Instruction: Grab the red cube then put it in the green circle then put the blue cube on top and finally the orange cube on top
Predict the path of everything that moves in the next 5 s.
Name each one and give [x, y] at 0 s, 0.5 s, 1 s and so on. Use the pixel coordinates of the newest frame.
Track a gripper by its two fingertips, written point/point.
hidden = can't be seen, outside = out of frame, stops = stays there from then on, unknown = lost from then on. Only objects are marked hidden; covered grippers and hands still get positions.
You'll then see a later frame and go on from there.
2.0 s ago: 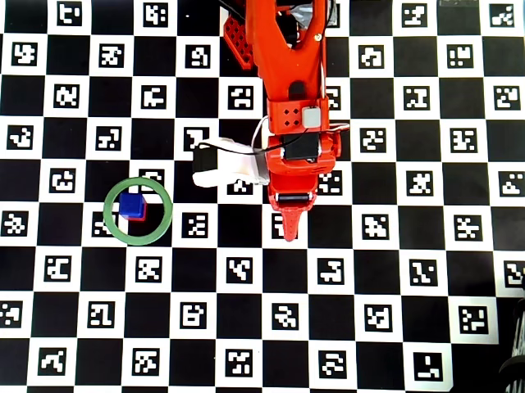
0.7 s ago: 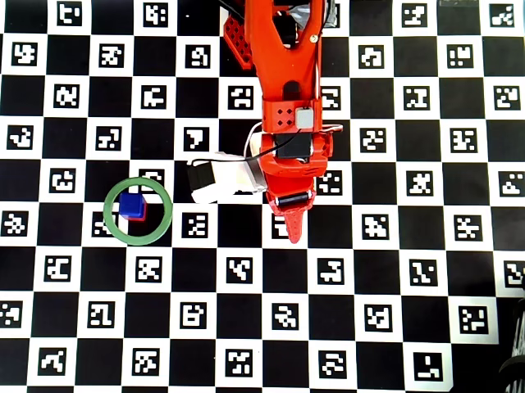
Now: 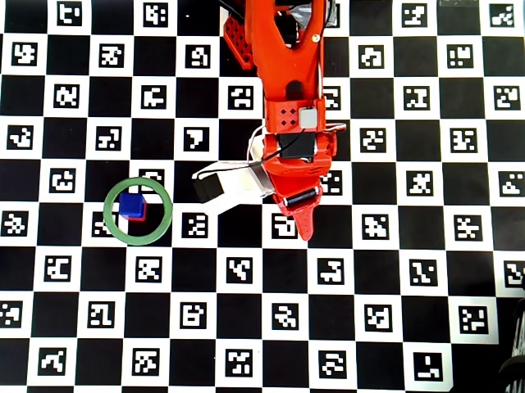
red robot gripper: [287, 166]/[307, 239] [287, 166]/[308, 234] [287, 166]/[299, 203] [287, 166]/[294, 187] [284, 163]/[291, 186] [259, 162]/[265, 185] [195, 175]/[196, 199] [147, 181]/[145, 205] [125, 183]/[123, 207] [129, 187]/[127, 210] [133, 192]/[130, 214]

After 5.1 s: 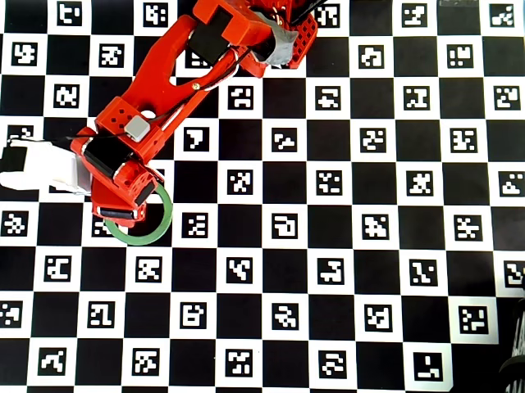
red robot gripper: [134, 192]/[131, 214] [132, 191]/[129, 214] [130, 191]/[127, 213] [129, 190]/[126, 216] [129, 190]/[124, 227] [129, 190]/[123, 238] [129, 189]/[123, 247] [129, 185]/[123, 245] [140, 170]/[124, 244] [172, 162]/[160, 222] [209, 157]/[205, 195]

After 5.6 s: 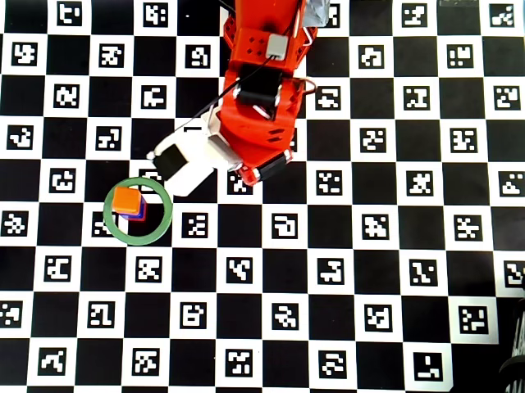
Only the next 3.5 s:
red robot gripper: [253, 151]/[259, 162] [257, 151]/[264, 159] [261, 152]/[268, 156] [266, 152]/[272, 153] [265, 146]/[273, 147] [263, 140]/[273, 141] [260, 140]/[270, 140] [257, 140]/[267, 139]

